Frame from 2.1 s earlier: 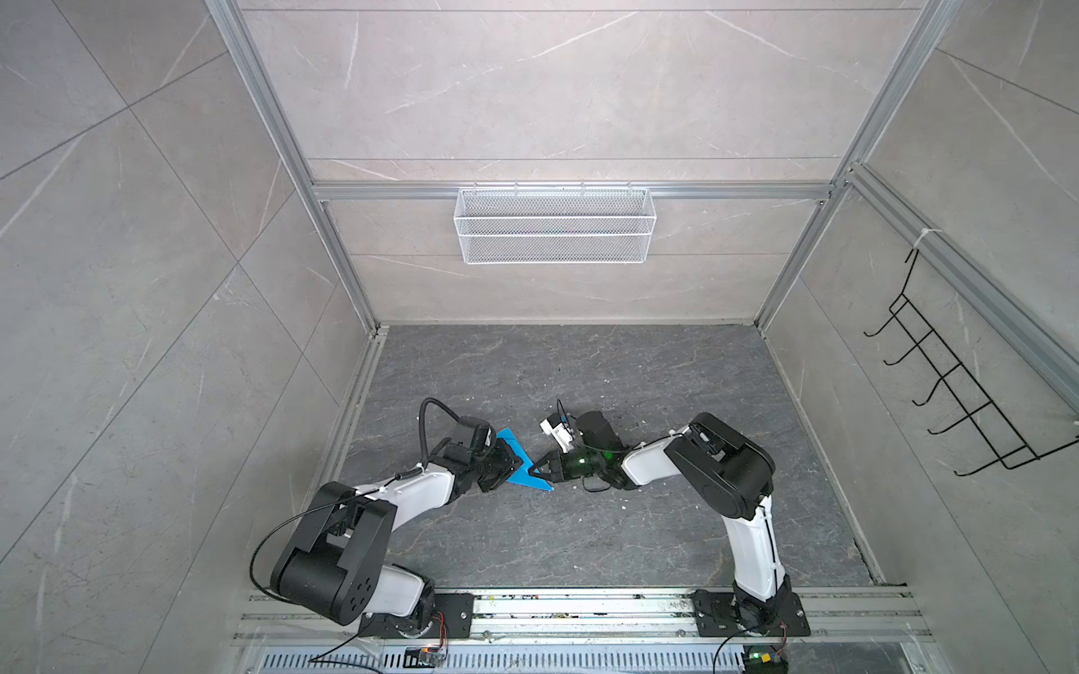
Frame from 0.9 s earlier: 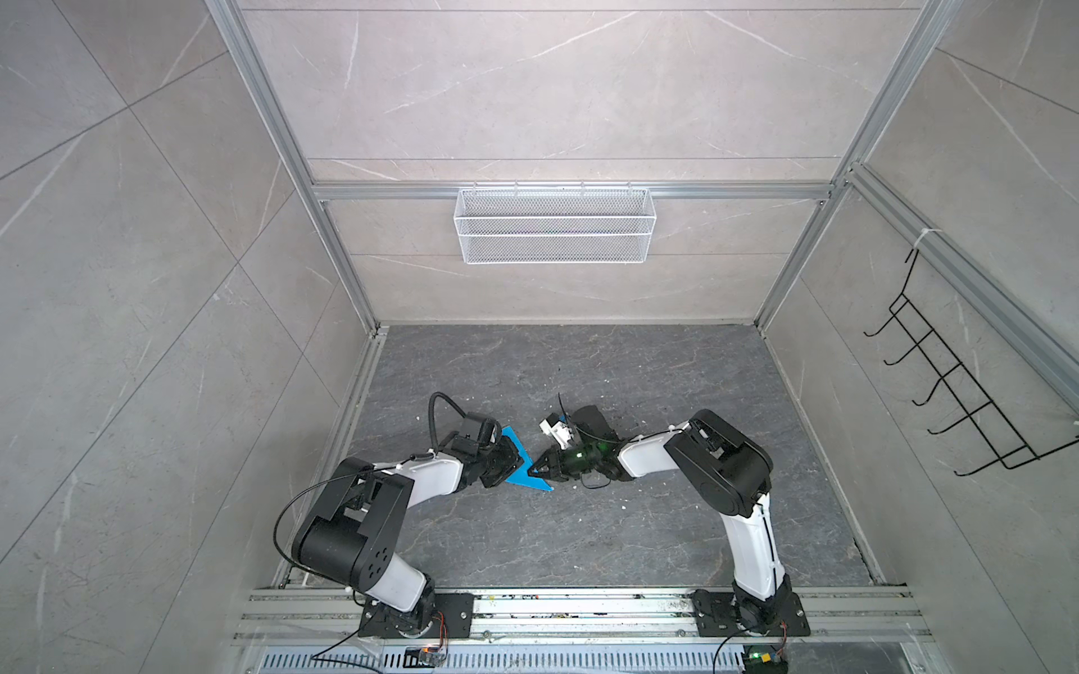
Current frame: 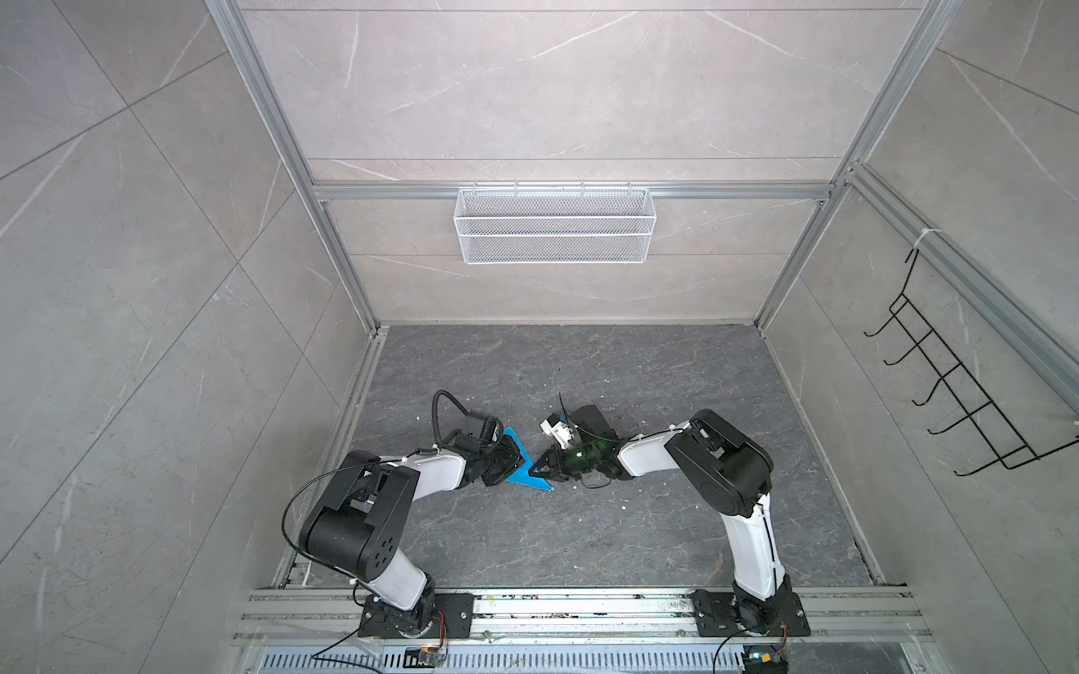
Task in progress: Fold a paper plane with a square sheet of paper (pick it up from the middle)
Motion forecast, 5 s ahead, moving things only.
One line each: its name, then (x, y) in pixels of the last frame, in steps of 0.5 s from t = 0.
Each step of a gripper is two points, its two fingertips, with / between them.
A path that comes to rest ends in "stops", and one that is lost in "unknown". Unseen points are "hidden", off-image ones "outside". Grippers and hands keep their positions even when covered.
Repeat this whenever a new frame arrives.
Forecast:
robot's right gripper: (531, 474)/(532, 474) (535, 476)/(538, 477) (541, 481)/(546, 482) (536, 475)/(538, 475) (538, 481)/(539, 481) (541, 486)/(542, 486) (548, 493)/(549, 493) (537, 480)/(538, 480) (553, 494)/(554, 494) (538, 476)/(540, 476) (538, 479)/(539, 479)

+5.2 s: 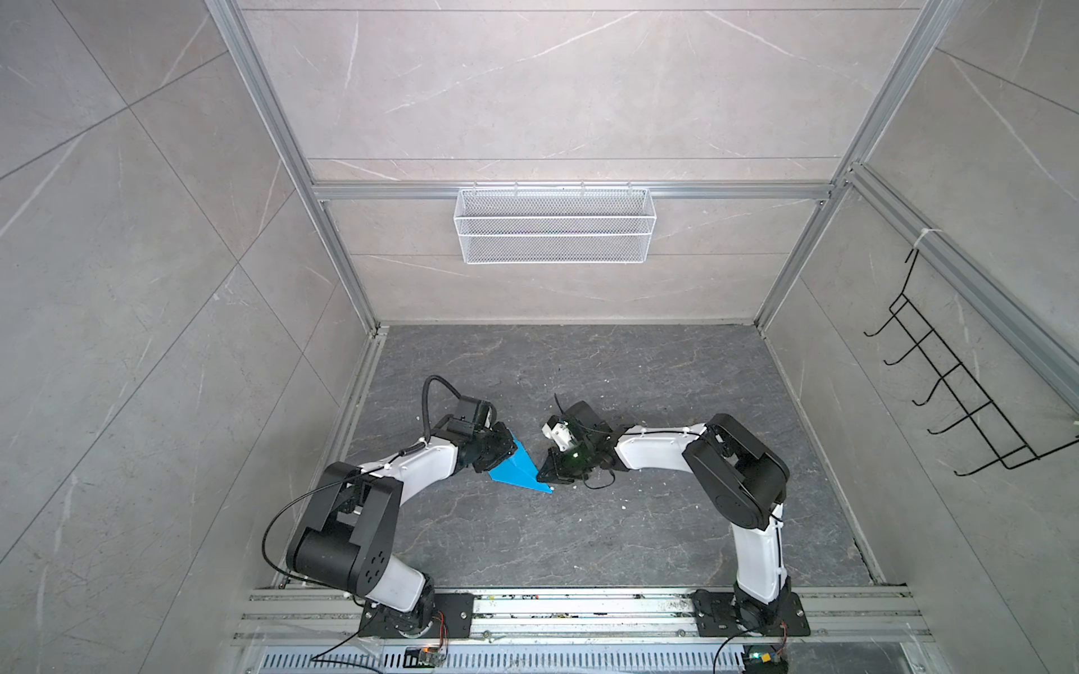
robot's left gripper: (512, 449)/(517, 445) (505, 448)/(509, 446) (498, 451)/(501, 449) (493, 449)/(499, 447) (518, 457)/(527, 457) (519, 462)/(525, 463) (517, 461)/(523, 461) (510, 457)/(515, 457) (501, 449)/(505, 449) (491, 442)/(495, 441) (488, 439)/(491, 438)

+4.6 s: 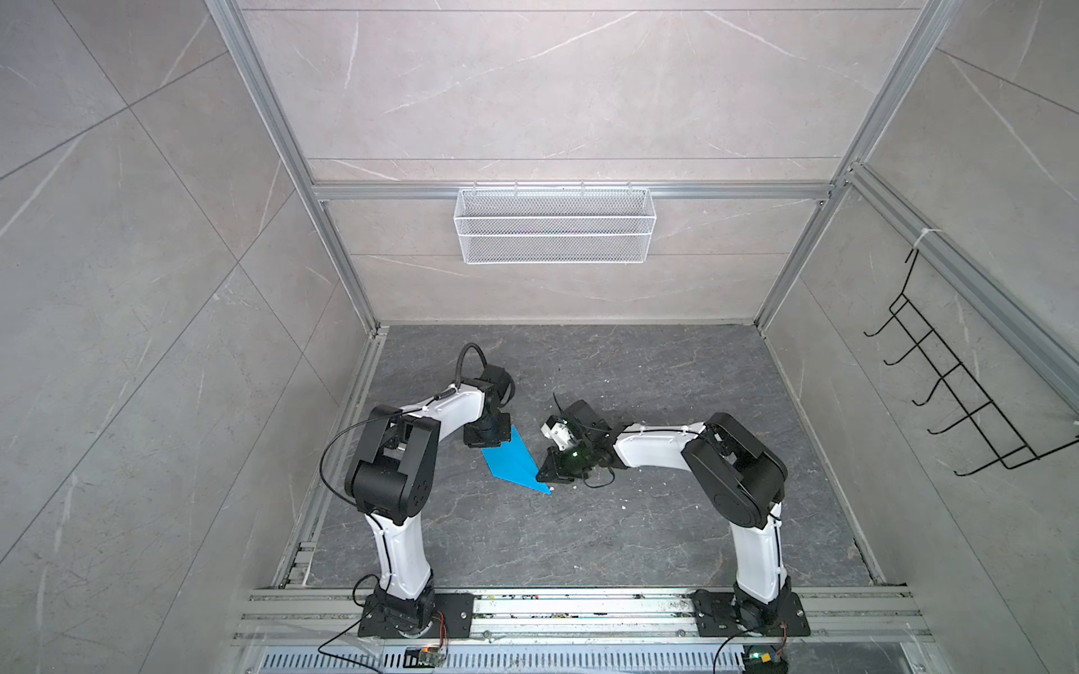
robot's left gripper: (491, 441)/(494, 441) (487, 438)/(490, 437) (483, 434)/(488, 433) (467, 437)/(480, 430) (507, 452)/(511, 449) (509, 456)/(510, 455) (507, 450)/(509, 449) (517, 439)/(520, 437) (516, 444)/(519, 443) (519, 433)/(523, 431) (526, 435)/(529, 433)
robot's right gripper: (539, 480)/(540, 480) (539, 480)/(540, 480) (539, 480)/(539, 480) (538, 480)/(539, 480) (536, 481)/(538, 481) (528, 473)/(529, 473) (526, 464)/(527, 464) stops

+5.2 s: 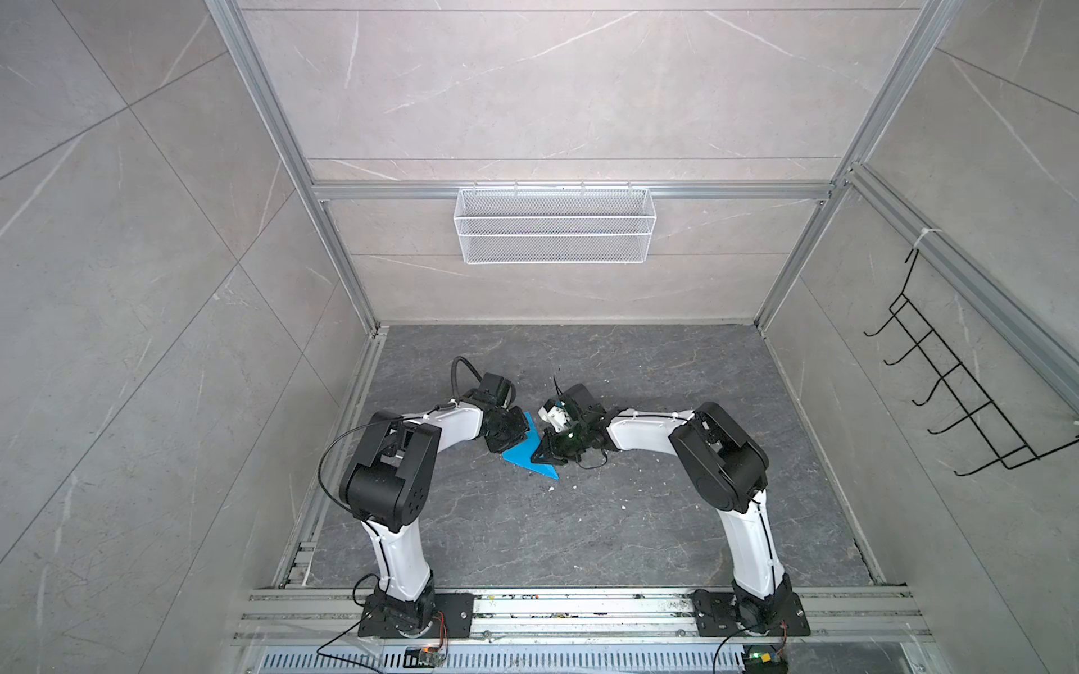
blue folded paper: (524, 447) (524, 447) (524, 447) (524, 447) (524, 447) (524, 447) (524, 447) (522, 442) (511, 439) (504, 440) (503, 448)
robot's right gripper: (532, 460)/(533, 460) (534, 454)/(535, 454) (543, 466)/(544, 466) (568, 487)/(570, 487) (562, 461)/(576, 458) (550, 450)/(562, 447) (541, 446)/(549, 445) (541, 448)/(546, 447) (545, 447)/(558, 446) (597, 408)/(636, 405) (639, 412)/(684, 413)

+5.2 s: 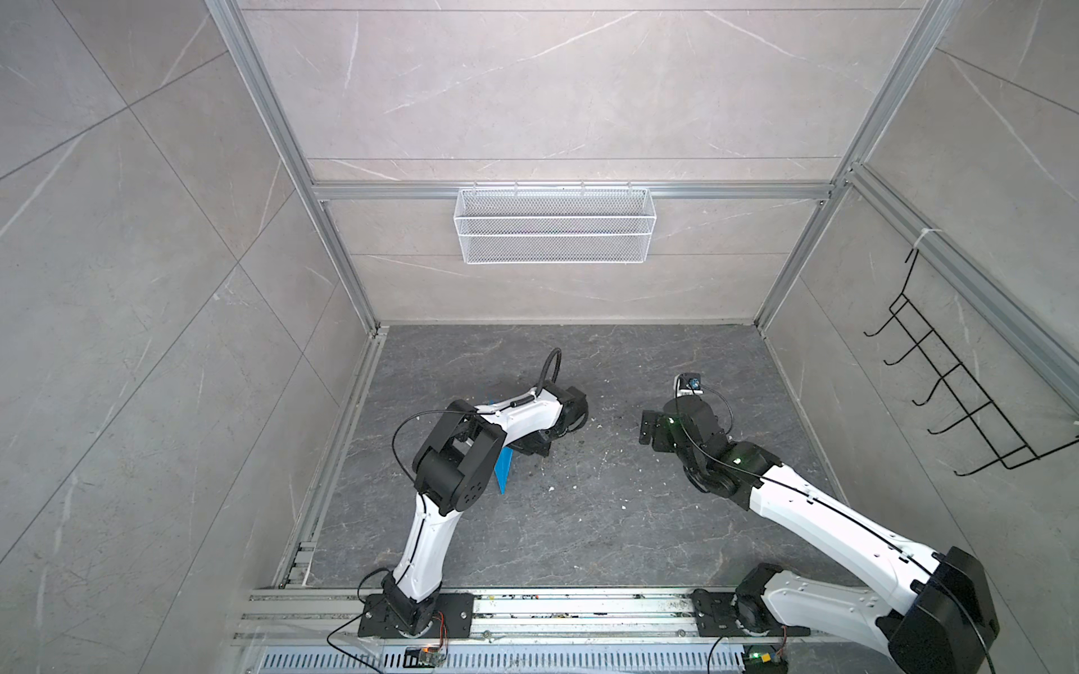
blue folded paper: (502, 452) (507, 450) (518, 449) (525, 447) (525, 445) (523, 446) (521, 444) (540, 451) (547, 454) stops
robot's left gripper: (513, 442)/(514, 443) (521, 445)/(533, 447) (547, 440)/(578, 437) (492, 457)/(522, 450) (497, 463)/(511, 459) (503, 462)/(509, 460) (505, 461)/(507, 460) (523, 467)/(524, 466) (534, 472)/(535, 472) stops
robot's right gripper: (645, 414)/(690, 417) (643, 421)/(687, 426) (640, 423)/(683, 429) (626, 433)/(666, 439) (617, 439)/(653, 444) (577, 448)/(604, 451) (546, 450)/(563, 457) (550, 456)/(566, 463) (565, 456)/(578, 463) (560, 457)/(571, 465) (558, 460)/(563, 463)

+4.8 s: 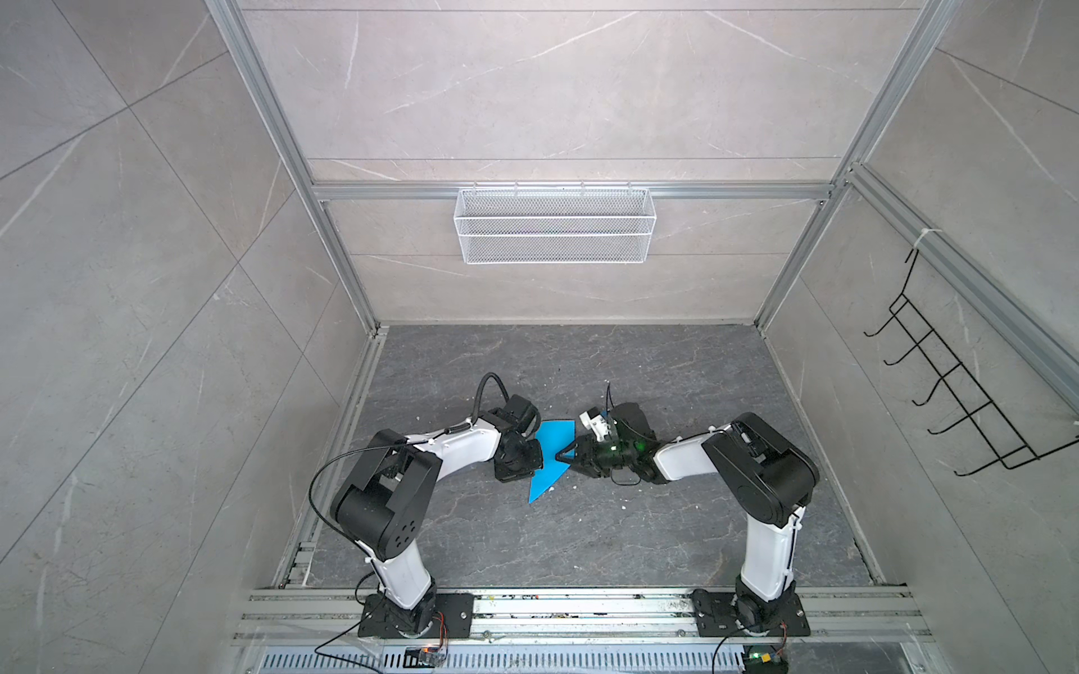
blue folded paper: (551, 455) (559, 448) (574, 444) (589, 443) stops
robot's left gripper: (534, 472)/(534, 472) (529, 471)/(538, 468) (521, 453)/(549, 449) (551, 447)/(583, 467) (562, 450)/(585, 478) (571, 448)/(584, 466) (571, 458)/(576, 465) (571, 464)/(575, 469) stops
robot's right gripper: (556, 457)/(564, 464) (563, 462)/(564, 463) (582, 454)/(582, 454) (598, 458)/(598, 458) (593, 451)/(594, 451) (592, 448)/(593, 449) (591, 447)/(595, 453) (589, 450)/(594, 456) (592, 453)/(594, 455) (589, 443)/(602, 458) (600, 431)/(618, 448)

